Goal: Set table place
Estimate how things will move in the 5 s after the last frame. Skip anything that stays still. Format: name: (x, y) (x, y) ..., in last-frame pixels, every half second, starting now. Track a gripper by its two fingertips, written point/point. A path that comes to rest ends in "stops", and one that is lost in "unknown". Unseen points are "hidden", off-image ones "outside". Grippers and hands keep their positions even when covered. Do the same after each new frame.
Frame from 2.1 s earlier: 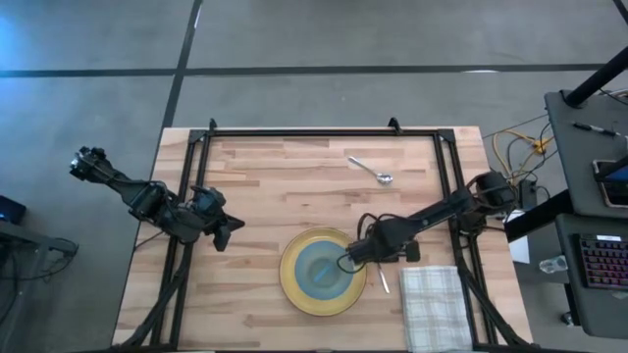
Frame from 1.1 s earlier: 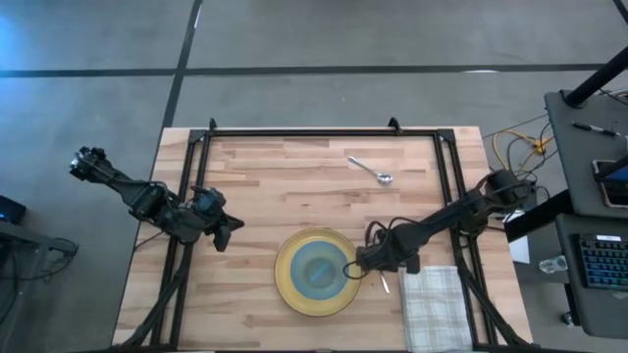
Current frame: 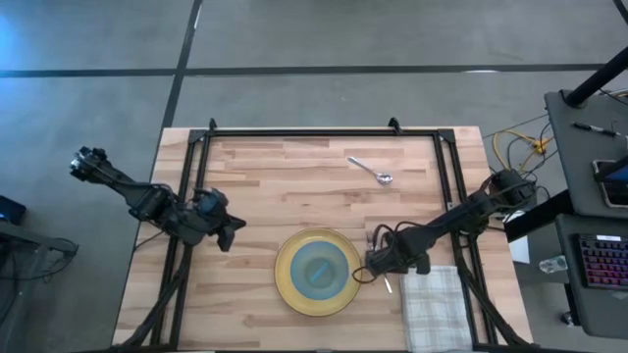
metal fork: (380, 261) (380, 261) (377, 262) (377, 262) (378, 263) (378, 263) (378, 263) (376, 263) (374, 268) (369, 274) (365, 276)
robot's right gripper: (391, 271)/(391, 271) (389, 278)/(389, 278) (382, 283)/(382, 283) (374, 277)/(374, 277) (375, 262)/(380, 261) (373, 261)/(377, 261) (373, 260)/(377, 260) (376, 260)/(378, 260) (371, 264)/(371, 264) (366, 269)/(367, 269) (362, 274)/(365, 274)

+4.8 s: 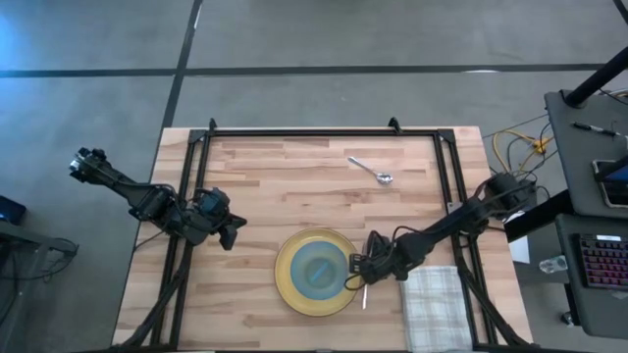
metal spoon: (372, 172) (372, 172) (372, 172) (372, 172) (372, 172) (372, 172) (372, 172) (372, 172) (372, 172) (359, 178) (347, 184)
robot's left gripper: (247, 222)/(247, 222) (247, 222)/(247, 222) (247, 222)/(247, 222) (247, 222)/(247, 222) (247, 221)/(247, 221) (249, 222)/(249, 222) (255, 222)/(255, 222) (252, 218)/(252, 218) (253, 214)/(253, 214) (253, 212)/(253, 212) (253, 202)/(253, 202)
robot's right gripper: (364, 273)/(365, 273) (364, 272)/(366, 272) (363, 271)/(366, 271) (370, 255)/(375, 256) (372, 204)/(377, 203) (375, 188)/(379, 187) (378, 186)/(382, 185) (387, 180)/(387, 180) (384, 180)/(384, 180) (370, 177)/(370, 177) (350, 193)/(350, 193)

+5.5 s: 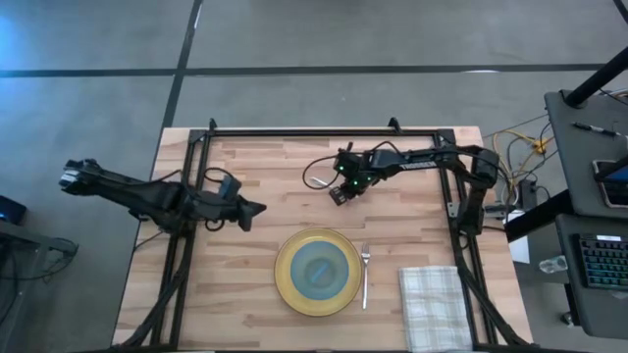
metal spoon: (335, 190) (335, 191) (335, 191) (335, 191) (335, 192) (335, 192) (335, 192) (334, 193) (333, 194) (329, 196) (301, 218)
robot's left gripper: (266, 206)/(266, 206) (276, 198)/(276, 198) (281, 185)/(281, 185) (294, 177)/(294, 177) (302, 180)/(305, 178) (306, 181)/(309, 179) (314, 180)/(317, 179) (315, 182)/(317, 182) (313, 187)/(313, 187) (312, 186)/(312, 186) (280, 211)/(280, 211)
robot's right gripper: (344, 196)/(344, 196) (350, 197)/(350, 197) (352, 200)/(352, 200) (350, 202)/(350, 202) (349, 202)/(349, 202) (348, 203)/(348, 203) (348, 203)/(348, 203) (348, 202)/(348, 202) (347, 202)/(347, 202) (353, 186)/(353, 186) (370, 177)/(370, 177)

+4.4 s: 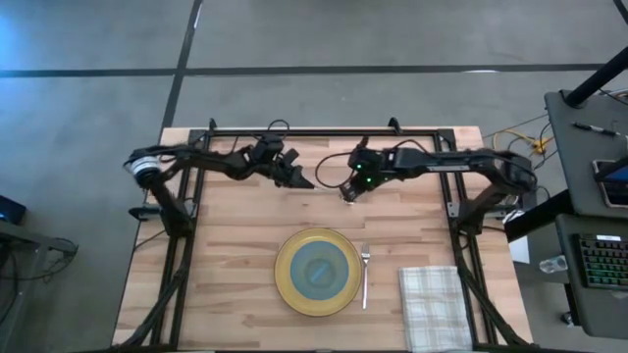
metal spoon: (333, 193) (305, 215) (301, 246) (305, 260) (300, 263) (298, 263) (294, 273) (294, 273) (299, 271) (304, 269) (309, 267)
robot's left gripper: (313, 185)/(313, 185) (281, 211)/(281, 211) (279, 240)/(279, 240) (287, 251)/(287, 251) (284, 254)/(284, 254) (283, 255)/(283, 256) (280, 262)/(281, 263) (280, 260)/(282, 264) (278, 263)/(279, 267) (274, 252)/(273, 257) (238, 230)/(230, 235)
robot's right gripper: (350, 188)/(350, 188) (370, 177)/(370, 177) (364, 192)/(364, 192) (362, 205)/(362, 205) (361, 205)/(361, 205) (361, 206)/(361, 206) (360, 212)/(360, 212) (355, 218)/(358, 218) (353, 218)/(357, 217) (349, 215)/(353, 215) (311, 210)/(312, 206)

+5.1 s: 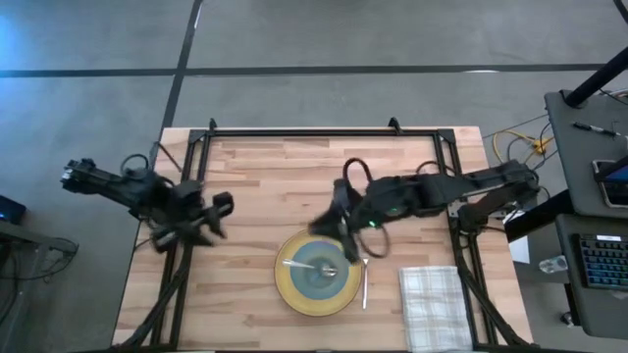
robot's left gripper: (225, 234)/(216, 239) (203, 239)/(193, 245) (219, 235)/(211, 241) (223, 222)/(217, 229) (233, 222)/(229, 228) (231, 216)/(227, 223) (235, 219)/(232, 226) stops
robot's right gripper: (311, 224)/(311, 219) (348, 205)/(347, 201) (382, 200)/(381, 197) (396, 196)/(395, 193) (412, 190)/(411, 187) (413, 193)/(413, 189) (409, 195)/(409, 191) stops

